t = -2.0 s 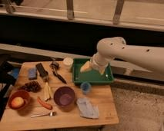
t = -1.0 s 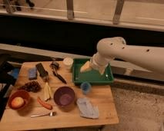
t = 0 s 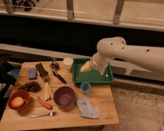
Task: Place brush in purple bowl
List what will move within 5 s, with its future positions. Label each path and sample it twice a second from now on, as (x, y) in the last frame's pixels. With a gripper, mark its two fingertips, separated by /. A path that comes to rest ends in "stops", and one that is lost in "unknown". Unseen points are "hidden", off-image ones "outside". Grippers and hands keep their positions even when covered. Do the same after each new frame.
robot's right gripper: (83, 71)/(101, 73) (79, 69)/(97, 68) (72, 67)/(89, 65) (68, 67)/(85, 64) (53, 66)/(69, 62) (50, 66)/(66, 62) (51, 69)/(66, 65) (53, 72)/(68, 68) (51, 73)/(66, 69) (52, 74)/(66, 70) (52, 76)/(66, 73)

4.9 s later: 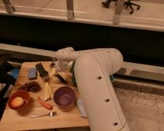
black dish brush: (57, 72) (57, 72) (57, 72) (57, 73) (59, 70) (63, 69) (68, 71) (70, 71) (69, 76) (69, 79) (69, 80)
green plastic tray: (93, 72) (93, 72) (93, 72) (93, 72) (93, 72) (94, 72) (98, 72) stops
white bottle: (68, 64) (68, 64) (68, 64) hidden hidden hidden (72, 64) (73, 64) stops
robot's right gripper: (52, 76)/(66, 72) (51, 78)/(64, 74) (55, 77)/(60, 76) (58, 77)/(59, 77) (60, 73)/(61, 73) (63, 71)/(65, 71) (70, 72)/(71, 72) (70, 72)/(71, 72) (71, 78)/(72, 77) (74, 81)/(74, 81) (74, 82)/(74, 81)

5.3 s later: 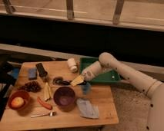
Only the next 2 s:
black dish brush: (68, 82) (70, 85) (75, 90) (75, 93) (75, 95)
robot's right gripper: (73, 83)/(73, 83) (74, 86)/(74, 86) (78, 92)/(78, 92) (77, 96)/(81, 94) (77, 96)/(82, 93)

